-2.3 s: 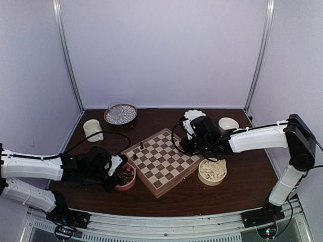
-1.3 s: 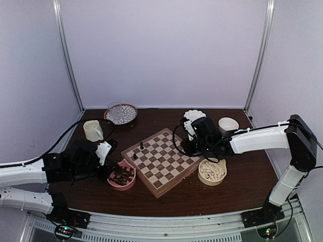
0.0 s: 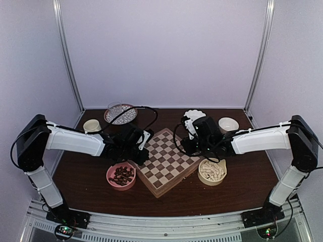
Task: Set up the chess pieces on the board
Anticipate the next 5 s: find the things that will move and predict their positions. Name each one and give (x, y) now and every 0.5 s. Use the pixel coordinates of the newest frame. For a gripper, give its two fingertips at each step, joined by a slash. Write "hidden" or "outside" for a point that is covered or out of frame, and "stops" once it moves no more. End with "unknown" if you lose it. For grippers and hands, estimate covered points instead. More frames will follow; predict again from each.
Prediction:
robot's left gripper: (146, 154)/(148, 156) (139, 144)/(149, 150) (137, 143)/(146, 147) (145, 151)/(151, 154) (145, 152)/(150, 155) (146, 155)/(151, 157) (134, 141)/(143, 146) (114, 138)/(125, 140) stops
robot's right gripper: (181, 143)/(184, 142) (181, 143)/(184, 142) (181, 143)/(184, 142) (181, 143)/(183, 142) (178, 144)/(181, 142) (174, 146)/(178, 143) (163, 155)/(168, 150) (151, 158)/(157, 154) (145, 157)/(150, 153) (147, 155)/(148, 154) (157, 137)/(159, 136)

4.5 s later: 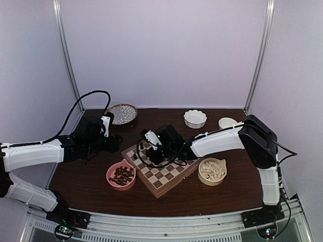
robot's left gripper: (111, 137)/(122, 139) (111, 137)/(122, 140) (113, 138)/(123, 141) (113, 138)/(124, 141) (114, 139)/(125, 141) (118, 143)/(124, 145) (120, 161)/(125, 164) (128, 170)/(132, 172) (129, 170)/(132, 172) (128, 163)/(130, 165) (140, 163)/(142, 164)
robot's right gripper: (147, 154)/(149, 153) (157, 136)/(159, 135) (156, 136)/(158, 135) (156, 138)/(158, 137) (154, 139)/(160, 136) (157, 135)/(165, 131) (163, 147)/(170, 142) (162, 146)/(170, 142) (161, 147)/(169, 142) (157, 146)/(165, 141) (162, 144)/(170, 138)

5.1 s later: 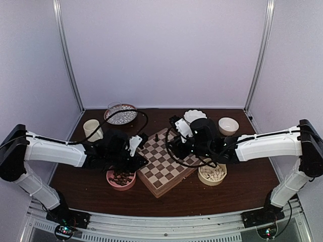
robot's left gripper: (146, 161)/(148, 162) (149, 160)/(155, 164) (145, 149)/(153, 155) (145, 161)/(151, 166) (148, 164)/(151, 166) (146, 161)/(148, 162) (145, 152)/(147, 154) (147, 149)/(150, 151) (145, 148)/(147, 149) stops

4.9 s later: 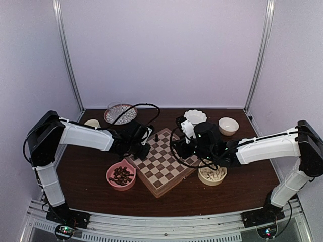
robot's left gripper: (144, 148)/(147, 149) (144, 147)/(147, 149) (144, 147)/(148, 149) (137, 141)/(142, 144) (117, 164)/(120, 167) (117, 171)/(120, 173) (120, 167)/(124, 170) (123, 167)/(126, 170) (121, 164)/(123, 165) (133, 171)/(134, 173) (132, 169)/(134, 171)
robot's right gripper: (171, 143)/(180, 138) (171, 143)/(180, 138) (171, 143)/(180, 138) (171, 143)/(180, 138) (171, 144)/(180, 139) (171, 144)/(180, 139) (171, 144)/(179, 139) (171, 144)/(179, 139) (169, 147)/(177, 141) (146, 167)/(150, 159) (137, 170)/(141, 166)

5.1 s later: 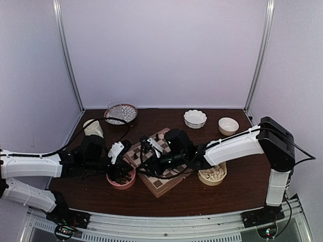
robot's left gripper: (130, 166)/(132, 169) (125, 164)/(128, 165) (125, 168)/(127, 169) (122, 173)/(126, 176) (126, 178)/(129, 180) (124, 172)/(126, 174) (122, 169)/(124, 171) (129, 175)/(131, 177) (131, 178)/(133, 180) stops
robot's right gripper: (136, 171)/(141, 167) (138, 171)/(143, 166) (138, 171)/(143, 166) (139, 172)/(144, 166) (139, 170)/(144, 164) (140, 170)/(145, 164) (141, 170)/(145, 164) (138, 171)/(142, 165) (136, 173)/(139, 168) (133, 177)/(136, 172) (134, 176)/(135, 175)

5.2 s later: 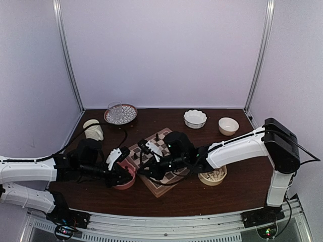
dark chess pawn: (137, 172) hidden hidden hidden hidden hidden hidden hidden hidden (160, 140) (160, 140)
robot's left gripper: (131, 176)/(132, 178) (127, 171)/(129, 173) (125, 168)/(127, 170) (124, 167)/(125, 170) (124, 167)/(125, 170) (124, 168)/(126, 170) (124, 168)/(126, 170) (124, 168)/(126, 170) (124, 168)/(126, 170) (125, 168)/(127, 170) (150, 151)/(152, 152)
robot's right gripper: (139, 171)/(140, 170) (153, 148)/(154, 147) (163, 142)/(164, 140) (163, 142)/(165, 141) (161, 142)/(163, 142) (159, 144)/(163, 141) (160, 143)/(163, 141) (160, 143)/(163, 141) (160, 142)/(165, 139) (163, 145)/(168, 141) (165, 155)/(173, 149)

